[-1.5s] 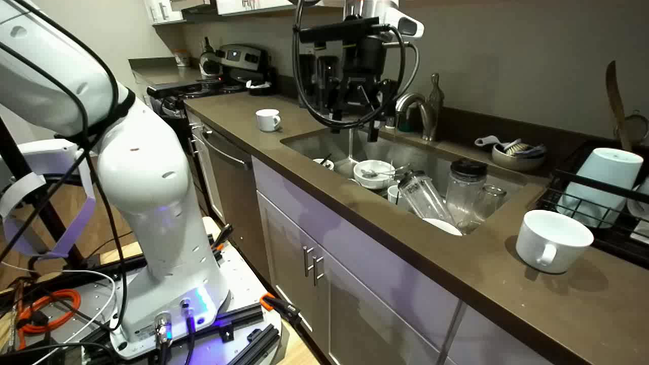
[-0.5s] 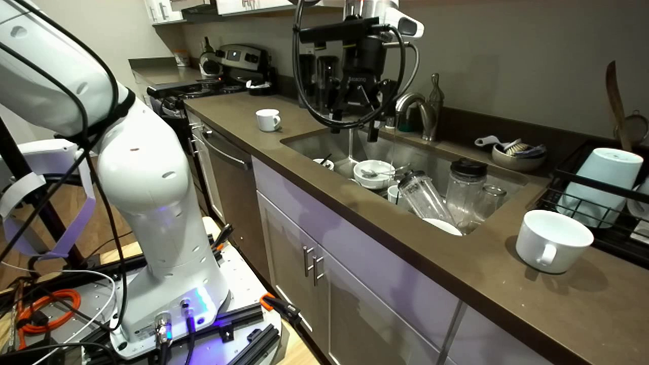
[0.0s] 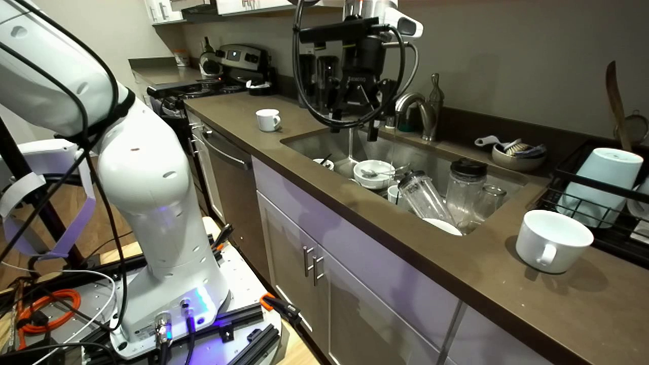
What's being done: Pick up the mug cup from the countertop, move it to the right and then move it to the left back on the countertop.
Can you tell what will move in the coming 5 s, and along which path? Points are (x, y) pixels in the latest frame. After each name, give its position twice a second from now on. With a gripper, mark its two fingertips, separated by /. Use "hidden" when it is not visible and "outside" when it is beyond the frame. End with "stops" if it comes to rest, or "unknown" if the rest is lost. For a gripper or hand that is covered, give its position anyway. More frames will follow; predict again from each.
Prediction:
gripper: (371, 141)/(337, 134) (369, 139)/(335, 132) (349, 129)/(317, 125) (330, 128)/(300, 127) (314, 136)/(287, 136) (306, 135)/(283, 137) (294, 130)/(273, 132) (300, 126)/(278, 130) (305, 128)/(284, 131) (310, 127)/(289, 131) (296, 126)/(277, 130)

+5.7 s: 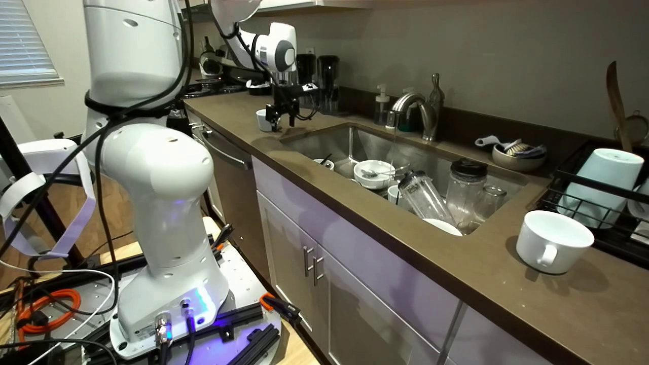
small white mug: (268, 120) (268, 120) (268, 120) (268, 120) (268, 120) (268, 120) (268, 120) (268, 120) (267, 121) (273, 119) (287, 116)
gripper: (292, 126)/(275, 131) (291, 128)/(277, 133) (287, 126)/(279, 129) (286, 125)/(277, 129) (285, 126)/(278, 128) (285, 124)/(276, 127) (282, 125)/(275, 127) (281, 125)/(273, 127) (279, 125)/(276, 126) (280, 125)/(277, 126) (298, 120)/(295, 120)

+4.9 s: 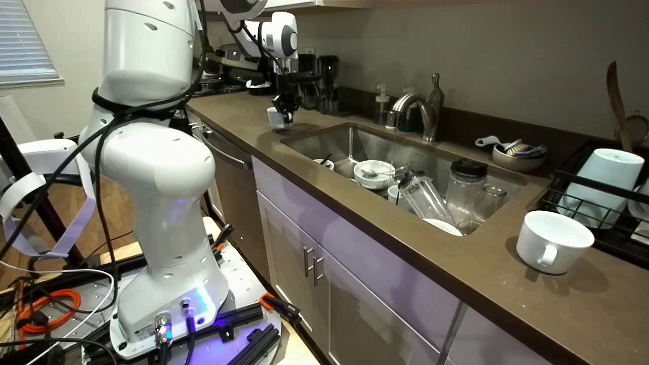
small white mug: (280, 118) (306, 111) (317, 116) (317, 120) (317, 125) (329, 134) (352, 141) (368, 147) (379, 145) stops
gripper: (291, 122)/(288, 123) (318, 116)/(314, 117) (328, 120)/(324, 121) (327, 123)/(323, 123) (320, 131)/(316, 132) (326, 141)/(322, 141) (351, 148)/(346, 148) (365, 154)/(361, 154) (374, 152)/(370, 152) stops

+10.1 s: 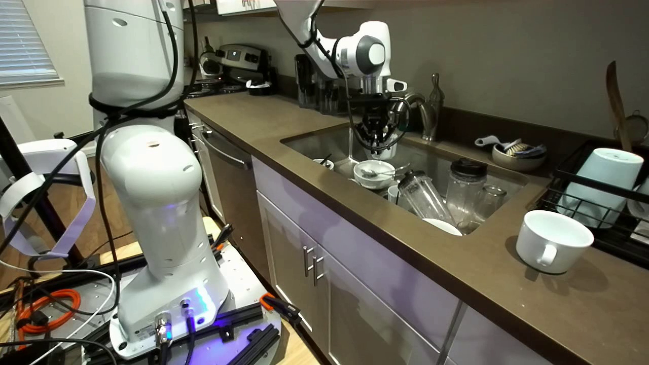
small white mug: (383, 147) (378, 152) (365, 143) (348, 128) (336, 125) (333, 124) (331, 125) (325, 129) (317, 123) (309, 120) (302, 119)
gripper: (379, 154)/(374, 153) (373, 159)/(369, 159) (361, 149)/(356, 149) (346, 135)/(342, 135) (332, 131)/(327, 131) (332, 131)/(328, 131) (332, 133)/(327, 133) (325, 136)/(321, 136) (319, 127)/(316, 127) (312, 126)/(308, 127) (305, 126)/(302, 126)

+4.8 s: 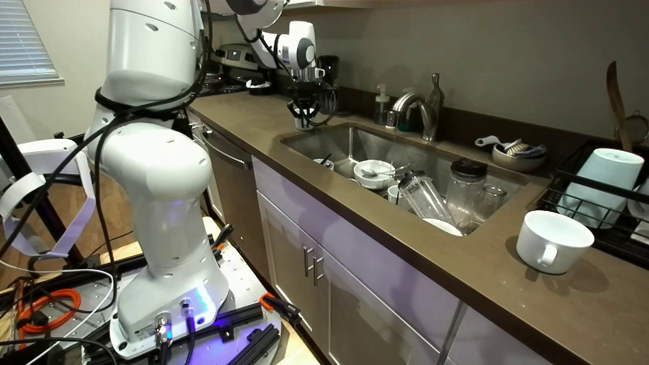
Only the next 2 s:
gripper: (307, 127)/(304, 127) (302, 124)/(297, 124) (306, 119)/(290, 119) (321, 117)/(302, 117) (328, 118)/(307, 118)

